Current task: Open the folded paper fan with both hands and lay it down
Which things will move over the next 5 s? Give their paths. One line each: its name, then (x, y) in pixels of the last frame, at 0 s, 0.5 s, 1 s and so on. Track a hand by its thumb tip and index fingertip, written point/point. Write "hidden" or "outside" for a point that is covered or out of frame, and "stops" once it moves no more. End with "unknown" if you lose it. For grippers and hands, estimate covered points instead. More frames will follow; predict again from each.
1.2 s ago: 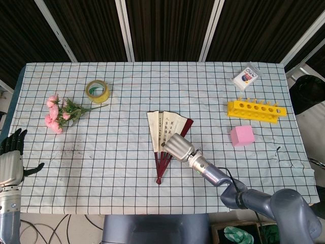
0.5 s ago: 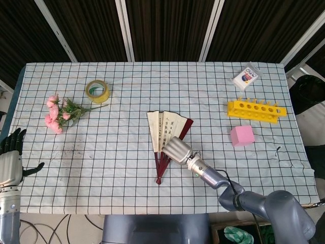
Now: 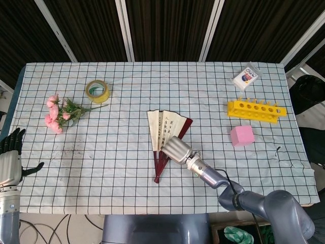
paper folding fan: (166, 137) (165, 136) (164, 138) (162, 138) (155, 133) (144, 130) (134, 129) (135, 130) (140, 128) (149, 121) (159, 114)
left robot hand: (43, 163)/(25, 130) (43, 163)/(26, 130) (45, 164)/(27, 131) (52, 163)/(34, 128) (71, 151)/(57, 118) (96, 134)/(92, 111) (118, 120)/(122, 110) (126, 122)/(129, 115) (124, 121)/(127, 114) (118, 117)/(120, 111) (112, 115)/(112, 109)
right robot hand: (168, 157)/(162, 148) (166, 155)/(161, 147) (163, 154)/(158, 145) (159, 147)/(153, 138) (151, 138)/(145, 128) (139, 133)/(134, 124) (129, 133)/(124, 123) (130, 132)/(125, 123) (140, 131)/(134, 120) (160, 126)/(155, 114) (181, 121)/(176, 109)

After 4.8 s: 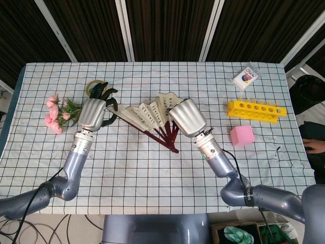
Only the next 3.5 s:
paper folding fan: (155, 117) (165, 111) (174, 108) (182, 112) (189, 118) (198, 125) (200, 130) (199, 132)
left robot hand: (115, 115)/(116, 110) (107, 116)/(107, 111) (104, 120)/(104, 115) (109, 126)/(109, 121) (112, 132)/(111, 127) (111, 135)/(109, 135) (109, 135)/(107, 137) (100, 143)/(100, 122)
right robot hand: (174, 122)/(169, 110) (191, 121)/(186, 109) (204, 124)/(200, 112) (212, 129)/(208, 117) (216, 134)/(212, 122) (219, 139)/(214, 126) (217, 146)/(210, 124) (220, 151)/(214, 130)

